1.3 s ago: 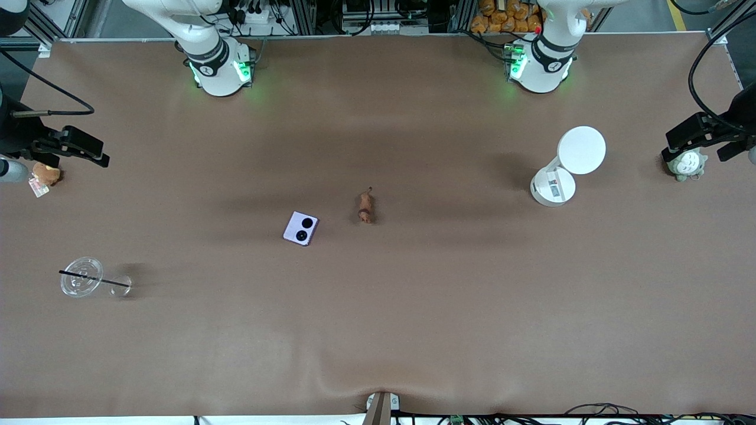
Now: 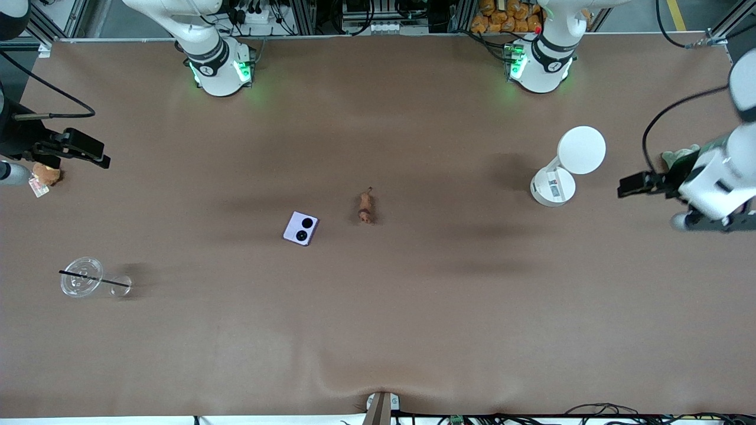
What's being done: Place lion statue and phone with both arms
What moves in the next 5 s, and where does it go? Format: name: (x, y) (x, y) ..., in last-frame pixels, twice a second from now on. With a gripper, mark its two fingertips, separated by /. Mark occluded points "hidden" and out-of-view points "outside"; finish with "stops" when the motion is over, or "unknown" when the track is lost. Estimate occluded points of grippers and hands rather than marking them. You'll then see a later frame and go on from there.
brown lion statue: (366, 207) (366, 207) (366, 207) (366, 207) hidden hidden hidden hidden hidden (369, 210) (397, 201)
robot's left gripper: (622, 195)/(665, 195) (579, 195)/(623, 200) (476, 206)/(518, 214) (411, 220)/(449, 225) (382, 220)/(418, 224) (362, 214)/(396, 218) (352, 204)/(383, 206) (354, 205)/(384, 207) (359, 203)/(372, 204) (362, 206)/(372, 207) (382, 194)/(393, 194)
robot's right gripper: (62, 165)/(107, 164) (63, 166)/(108, 165) (67, 166)/(111, 166) (72, 167)/(115, 167) (100, 180)/(140, 179) (128, 188)/(167, 191) (153, 194)/(191, 202) (152, 206)/(189, 215) (176, 218)/(212, 225) (215, 232)/(249, 237) (253, 230)/(285, 236)

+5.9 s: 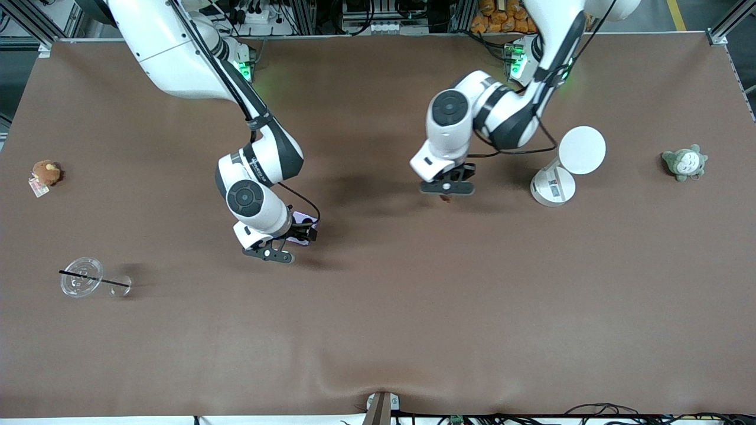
brown lion statue: (445, 185) (466, 179) (489, 180) (495, 181) (501, 184) stops
lavender flip phone: (301, 228) (301, 228) (301, 228) (301, 228) (301, 228) (301, 228) (255, 240) (208, 252) (167, 268) (167, 281) (166, 281)
robot's left gripper: (443, 182)/(453, 183) (462, 175)/(473, 176) (489, 178)/(499, 180) (492, 176)/(502, 176) (497, 179)/(507, 180) (494, 182)/(503, 183) (492, 183)/(508, 184) (484, 183)/(515, 186) (493, 177)/(528, 177) (522, 181)/(562, 178) (580, 184)/(625, 175)
robot's right gripper: (280, 231)/(309, 237) (285, 228)/(314, 234) (285, 227)/(314, 234) (284, 227)/(313, 234) (284, 228)/(312, 235) (287, 230)/(313, 238) (278, 237)/(302, 245) (193, 259)/(220, 263) (155, 275)/(182, 275) (155, 288)/(181, 289) (153, 288)/(180, 289)

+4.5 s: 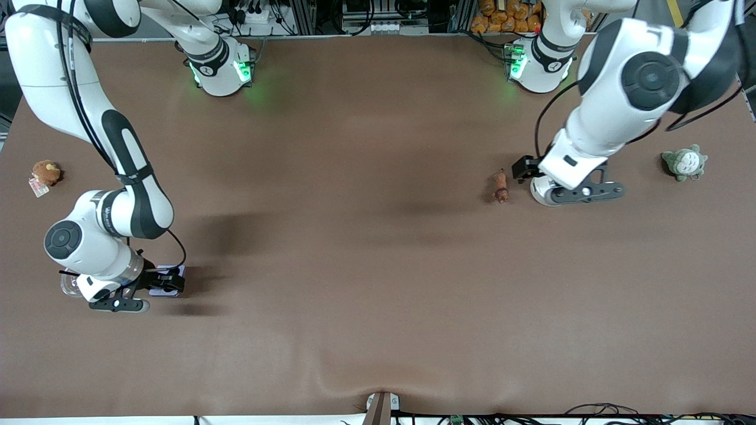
robot's left gripper: (523, 181)/(564, 178) (581, 183)/(626, 174) (607, 183)/(653, 173) (641, 156)/(692, 150) (648, 142)/(701, 139) (657, 140)/(709, 136) (652, 137)/(702, 134) (650, 137)/(700, 134) (652, 138)/(703, 135) (652, 141)/(703, 137) (674, 144)/(725, 138)
robot's right gripper: (155, 288)/(182, 289) (153, 288)/(180, 290) (153, 288)/(179, 289) (150, 288)/(177, 290) (147, 289)/(177, 290) (143, 292)/(175, 293) (140, 281)/(173, 282) (138, 251)/(172, 251) (133, 228)/(170, 225) (94, 206)/(136, 205) (51, 183)/(96, 183)

